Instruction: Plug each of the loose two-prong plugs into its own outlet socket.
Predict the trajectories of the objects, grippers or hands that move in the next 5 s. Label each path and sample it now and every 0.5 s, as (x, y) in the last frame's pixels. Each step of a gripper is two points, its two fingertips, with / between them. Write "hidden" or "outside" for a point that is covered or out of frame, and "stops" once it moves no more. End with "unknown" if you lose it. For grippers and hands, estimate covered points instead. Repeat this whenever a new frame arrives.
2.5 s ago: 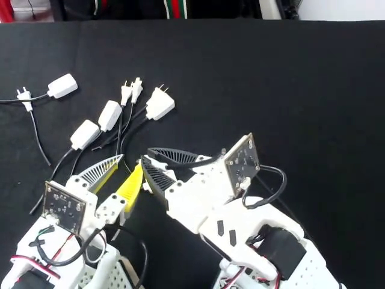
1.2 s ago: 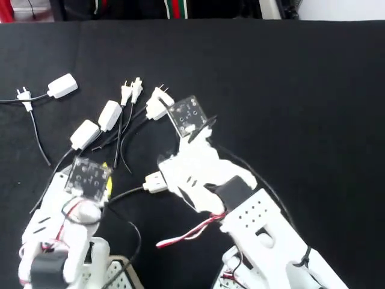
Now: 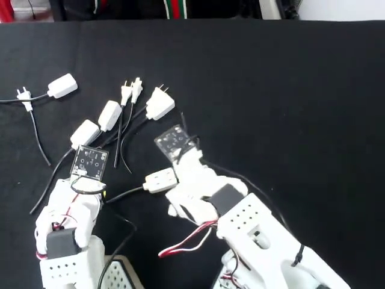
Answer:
white two-prong plug with black cord: hidden hidden (179, 219) (184, 210) (193, 199) (213, 186) (212, 186) (211, 187) (212, 187) (212, 187) (206, 189)
right gripper: (173, 205)/(180, 201) (173, 210)/(181, 206) (173, 215)/(182, 211) (178, 207)/(188, 204) (187, 195)/(197, 191) (205, 180)/(215, 176) (204, 180)/(214, 177) (203, 181)/(213, 177) (202, 182)/(217, 178) (201, 183)/(219, 178) (195, 185)/(214, 180)

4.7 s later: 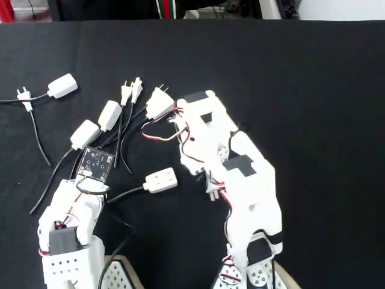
white two-prong plug with black cord: (212, 187) (203, 191) (207, 189) (211, 188) (207, 177) (201, 144) (173, 149) (168, 172) (173, 168) (214, 148) (242, 136)
left gripper: (105, 194)/(89, 188) (105, 194)/(89, 188) (105, 194)/(89, 188) (105, 194)/(89, 188) (105, 194)/(89, 188) (105, 194)/(89, 188) (105, 194)/(89, 188) (105, 194)/(89, 188) (105, 194)/(89, 188) (115, 199)/(103, 187) (134, 200)/(125, 183)
right gripper: (200, 183)/(219, 178) (191, 187)/(210, 181) (197, 183)/(212, 179) (203, 179)/(213, 176) (199, 169)/(210, 165) (194, 138)/(204, 135) (168, 151)/(178, 146) (163, 172)/(173, 168) (167, 167)/(178, 163) (208, 148)/(219, 147) (236, 135)/(247, 136)

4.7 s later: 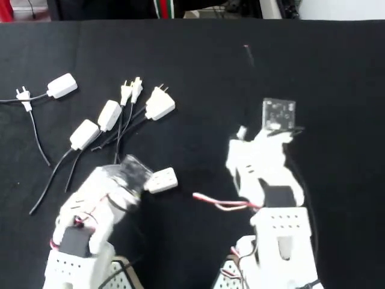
white outlet socket with black cord: (160, 181) hidden hidden hidden (152, 161) (151, 159) (154, 155) (160, 152) (169, 149) (173, 145) (173, 143)
white two-prong plug with black cord: (239, 138) (244, 135) (249, 131) (246, 131) (245, 133) (240, 134) (238, 135) (238, 135) (242, 135) (241, 136) (211, 138)
left gripper: (123, 202)/(112, 187) (142, 198)/(133, 180) (160, 195)/(154, 172) (162, 187)/(156, 167) (153, 175)/(147, 156) (153, 171)/(145, 151) (158, 165)/(150, 147) (165, 160)/(158, 143) (175, 157)/(168, 139) (173, 146)/(162, 130) (129, 150)/(109, 142)
right gripper: (233, 137)/(244, 138) (237, 133)/(249, 135) (242, 130)/(253, 132) (240, 130)/(252, 132) (238, 131)/(250, 133) (233, 133)/(245, 134) (232, 134)/(243, 135) (232, 134)/(244, 135) (236, 134)/(248, 135) (235, 135)/(246, 137) (205, 137)/(216, 136)

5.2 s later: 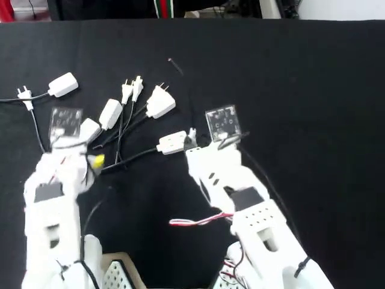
white outlet socket with black cord: (173, 143) (173, 143) (173, 143) (173, 143) (174, 144) (173, 145) (172, 147) (170, 148) (167, 150) (164, 152) (161, 153)
white two-prong plug with black cord: (192, 139) (181, 139) (182, 135) (183, 130) (184, 131) (184, 134) (181, 135) (179, 137) (178, 139) (177, 142) (176, 144)
left gripper: (103, 158)/(78, 153) (97, 181)/(71, 179) (97, 181)/(71, 179) (97, 181)/(71, 179) (98, 182)/(71, 179) (98, 182)/(72, 180) stops
right gripper: (186, 138)/(197, 135) (176, 139)/(187, 135) (177, 134)/(188, 131) (178, 129)/(189, 126) (180, 130)/(190, 128) (179, 133)/(189, 130) (176, 136)/(186, 132) (173, 138)/(183, 134) (172, 141)/(183, 136) (171, 143)/(182, 139) (170, 146)/(181, 142)

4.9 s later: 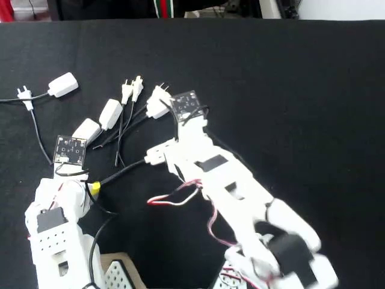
white outlet socket with black cord: (161, 153) (161, 154) (199, 143) (308, 153) (338, 160) stops
white two-prong plug with black cord: (176, 144) hidden hidden hidden hidden hidden (353, 154) stops
white outlet socket with black cord: (161, 106) (161, 106) (161, 106) (161, 106) (161, 106) (161, 106) (161, 106) (161, 106) (161, 106) (161, 106) (159, 116)
left gripper: (99, 185)/(72, 181) (99, 185)/(72, 181) (99, 185)/(72, 181) (99, 185)/(72, 181) (103, 182)/(77, 177) (122, 166)/(96, 159) (140, 149)/(114, 140) (140, 138)/(119, 126) (136, 129)/(120, 114) (140, 126)/(128, 113) (137, 137)/(132, 129)
right gripper: (171, 145)/(182, 141) (168, 149)/(178, 144) (206, 137)/(217, 135) (317, 145)/(328, 148) (340, 151)/(351, 155) (299, 150)/(315, 151) (258, 148)/(280, 148) (250, 154)/(273, 153) (250, 162)/(273, 161) stops

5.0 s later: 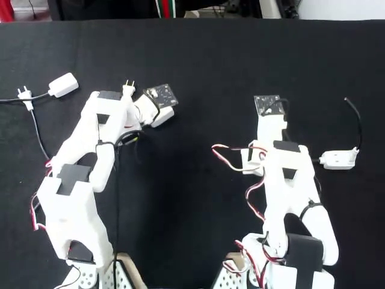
white outlet socket with black cord: (159, 116) hidden (140, 190) stops
white two-prong plug with black cord: hidden (153, 108) (153, 108) (153, 108) (153, 108) (153, 108) (151, 106) (160, 108) (183, 89) hidden (182, 169)
left gripper: (137, 137)/(132, 129) (117, 175)/(114, 169) (99, 202)/(98, 196) (96, 202)/(94, 197) (89, 203)/(85, 199) (86, 203)/(81, 200) stops
right gripper: (250, 163)/(273, 161) (250, 163)/(273, 161) (250, 163)/(273, 161) (230, 146)/(253, 144) (184, 126)/(206, 126) (152, 113)/(172, 116) (148, 106)/(161, 110) (155, 104)/(166, 107) (178, 85)/(189, 87) (204, 114)/(213, 108) (191, 163)/(194, 154)

